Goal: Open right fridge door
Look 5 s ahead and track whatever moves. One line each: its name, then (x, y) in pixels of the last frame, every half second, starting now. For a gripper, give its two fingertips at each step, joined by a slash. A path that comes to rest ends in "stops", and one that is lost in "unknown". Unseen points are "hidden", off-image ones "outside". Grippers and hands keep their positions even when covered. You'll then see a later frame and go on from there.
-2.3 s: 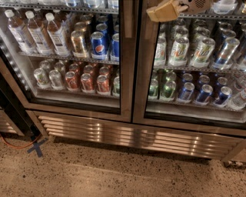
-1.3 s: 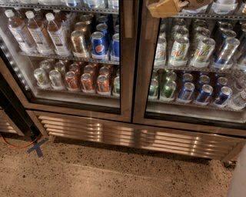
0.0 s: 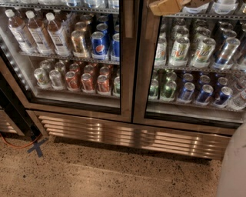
robot gripper: (150, 5)/(153, 13) (151, 3)/(155, 11) (151, 2)/(155, 10) (153, 1)/(156, 9) (153, 1)/(157, 9) (152, 3)/(156, 11) (153, 2)/(157, 10) (153, 3)/(156, 11) (152, 4)/(156, 12) (151, 4)/(155, 12) (149, 2)/(154, 10)

